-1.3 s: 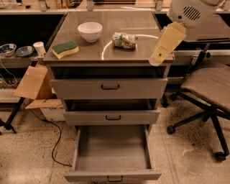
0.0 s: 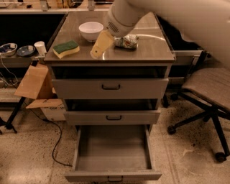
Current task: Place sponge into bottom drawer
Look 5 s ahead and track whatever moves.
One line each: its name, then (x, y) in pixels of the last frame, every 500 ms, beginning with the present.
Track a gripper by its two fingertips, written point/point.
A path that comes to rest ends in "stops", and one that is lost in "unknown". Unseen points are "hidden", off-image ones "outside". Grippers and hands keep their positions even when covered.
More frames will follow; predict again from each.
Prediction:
robot gripper with yellow fingers: (93, 56)/(116, 29) (90, 55)/(114, 28) (81, 52)/(112, 28) (67, 49)/(105, 32) (54, 48)/(94, 39) (48, 50)/(88, 44) (49, 53)/(88, 47) (51, 55)/(88, 47) (52, 57)/(88, 48) (56, 57)/(86, 48) (60, 56)/(84, 48)

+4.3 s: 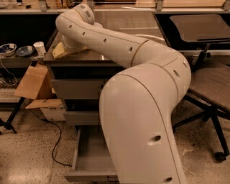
green and yellow sponge: (65, 50) (67, 49) (70, 47) (72, 43) (78, 38) (86, 43) (98, 61) (104, 91) (100, 110) (94, 121) (89, 129)
robot gripper with yellow fingers: (55, 57)/(86, 49) (59, 56)/(85, 48) (63, 54)/(82, 47) (66, 52)/(82, 43) (72, 49)/(85, 38) (82, 55)/(92, 42) (97, 75)/(104, 59) (104, 105)/(110, 88) (100, 122)/(105, 107) (93, 131)/(99, 118) (87, 137)/(93, 126)

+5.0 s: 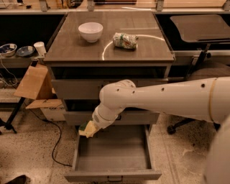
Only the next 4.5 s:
green and yellow sponge: (89, 129) (88, 138) (87, 146) (88, 152) (86, 155) (84, 155) (82, 155) (87, 156) (93, 156) (96, 157)
robot gripper with yellow fingers: (87, 137)/(93, 126) (87, 146)/(93, 136) (87, 154)/(92, 144) (87, 161)/(92, 150) (85, 163)/(91, 153) (83, 162)/(89, 153) (80, 162)/(86, 153) (78, 161)/(90, 149) (75, 161)/(94, 144) (74, 160)/(96, 142)

